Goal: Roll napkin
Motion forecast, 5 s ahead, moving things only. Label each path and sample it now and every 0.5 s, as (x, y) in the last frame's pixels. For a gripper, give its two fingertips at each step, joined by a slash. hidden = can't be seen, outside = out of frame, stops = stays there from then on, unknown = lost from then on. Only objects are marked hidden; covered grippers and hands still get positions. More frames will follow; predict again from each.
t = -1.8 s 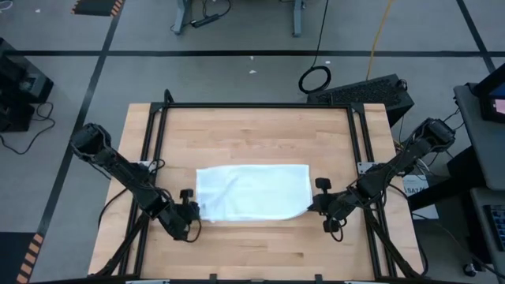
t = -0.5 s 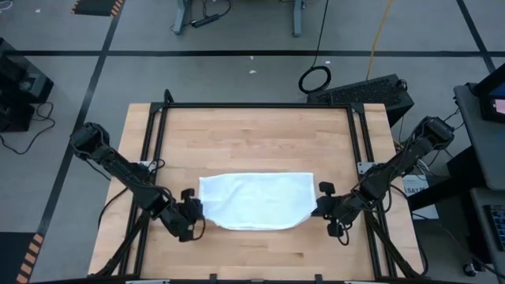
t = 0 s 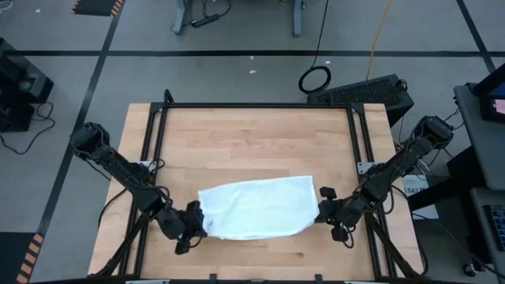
robot's left gripper: (206, 236)/(206, 236) (203, 220)/(203, 222) (203, 219)/(203, 220) (203, 243)/(203, 244) (203, 218)/(203, 218) (200, 240)/(200, 240) (200, 203)/(200, 203) (206, 201)/(206, 201) (214, 204)/(214, 204) (210, 182)/(210, 182) (208, 208)/(208, 209)
robot's right gripper: (315, 222)/(315, 222) (314, 219)/(314, 219) (312, 215)/(312, 215) (318, 224)/(318, 224) (316, 211)/(316, 211) (318, 233)/(318, 233) (312, 195)/(312, 195) (314, 202)/(314, 202) (319, 212)/(319, 212) (318, 208)/(318, 208) (317, 225)/(317, 225)

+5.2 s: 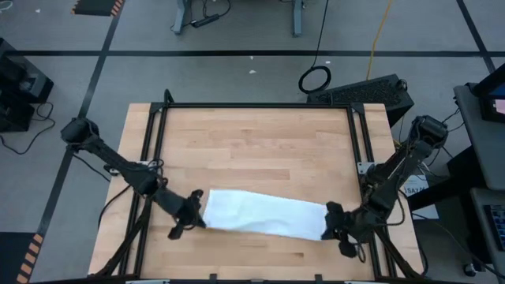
white cloth napkin: (267, 215) (267, 219) (265, 212) (265, 210) (265, 210) (264, 208) (263, 207) (261, 207) (259, 208) stops
robot's left gripper: (206, 227)/(205, 227) (207, 207)/(207, 207) (207, 201)/(207, 202) (209, 197)/(209, 198) (209, 198)/(209, 198) (210, 195)/(210, 197) (213, 192)/(213, 199) (220, 193)/(220, 199) (217, 200)/(217, 206) (227, 206)/(227, 213) (232, 204)/(231, 211)
robot's right gripper: (322, 239)/(322, 239) (328, 219)/(328, 219) (325, 210)/(325, 210) (324, 208)/(324, 208) (324, 207)/(324, 207) (326, 203)/(327, 201) (321, 204)/(324, 199) (292, 212)/(292, 211) (292, 202)/(292, 202) (289, 204)/(289, 204) (277, 206)/(277, 206)

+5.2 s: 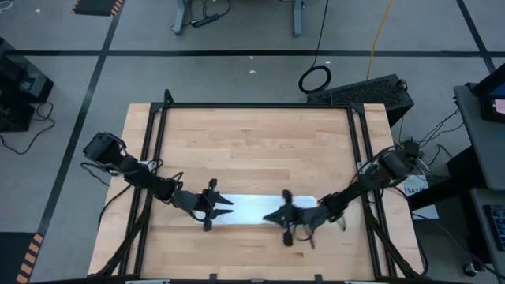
white cloth napkin: (256, 209) (255, 210) (255, 210) (253, 208) (252, 201) (245, 204) (245, 204) (248, 203) (250, 201) (251, 197) (253, 194)
robot's left gripper: (234, 206)/(233, 212) (228, 209)/(227, 215) (231, 207)/(230, 214) (219, 207)/(219, 211) (222, 193)/(222, 194) (210, 198)/(210, 200) (201, 199)/(203, 209) (203, 179)/(203, 180) (218, 179)/(218, 180) (204, 176)/(204, 178) (222, 141)/(222, 142)
robot's right gripper: (264, 218)/(264, 218) (255, 226)/(255, 226) (259, 214)/(259, 214) (267, 217)/(267, 217) (283, 214)/(283, 214) (290, 218)/(290, 218) (292, 220)/(292, 220) (296, 231)/(296, 231) (293, 232)/(293, 232) (283, 214)/(283, 214) (277, 216)/(277, 216)

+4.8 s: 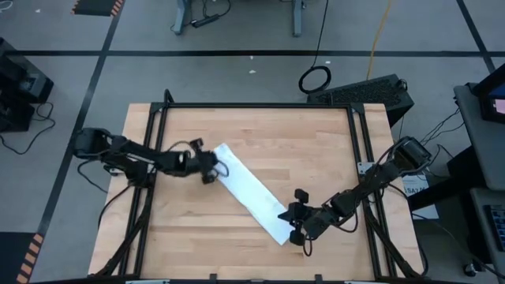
robot's left gripper: (215, 156)/(215, 157) (227, 166)/(228, 167) (218, 168)/(219, 169) (230, 146)/(230, 147) (228, 170)/(228, 171) (234, 171)/(234, 172) (239, 153)/(239, 154) (238, 189)/(238, 190) (236, 212)/(235, 221) (244, 227)/(242, 240) (251, 242)/(247, 254)
robot's right gripper: (278, 216)/(278, 216) (280, 217)/(280, 217) (278, 225)/(278, 225) (272, 226)/(272, 226) (275, 224)/(275, 224) (278, 225)/(278, 225) (272, 226)/(272, 226) (279, 234)/(279, 234) (272, 248)/(270, 239) (270, 247)/(269, 235) (270, 242)/(270, 235)

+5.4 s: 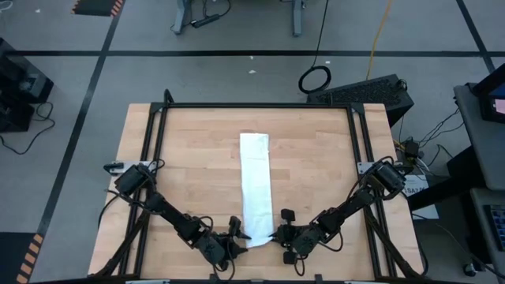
robot's left gripper: (251, 238)/(247, 249) (250, 241)/(250, 242) (249, 235)/(249, 235) (253, 229)/(253, 230) (254, 227)/(254, 228) (253, 222)/(253, 223) (247, 232)/(247, 233) (246, 225)/(246, 226) (243, 222)/(243, 234) (250, 218)/(250, 234) (251, 227)/(251, 229)
robot's right gripper: (271, 240)/(271, 238) (270, 241)/(270, 239) (278, 249)/(276, 239) (272, 243)/(270, 230) (268, 236)/(267, 223) (267, 233)/(267, 229) (266, 239)/(266, 239) (267, 233)/(267, 233) stops

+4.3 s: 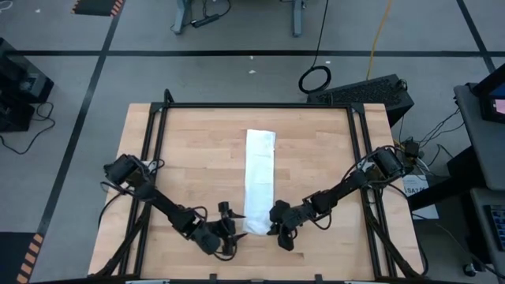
robot's left gripper: (246, 217)/(248, 234) (252, 222)/(251, 232) (250, 225)/(250, 226) stops
robot's right gripper: (267, 233)/(267, 233) (267, 233)/(267, 233) (266, 233)/(266, 230) (279, 234)/(277, 224) (270, 238)/(269, 228) (272, 239)/(270, 226) (272, 239)/(270, 226) (276, 244)/(274, 230) (277, 244)/(276, 230) (277, 241)/(275, 227) (270, 232)/(268, 221)

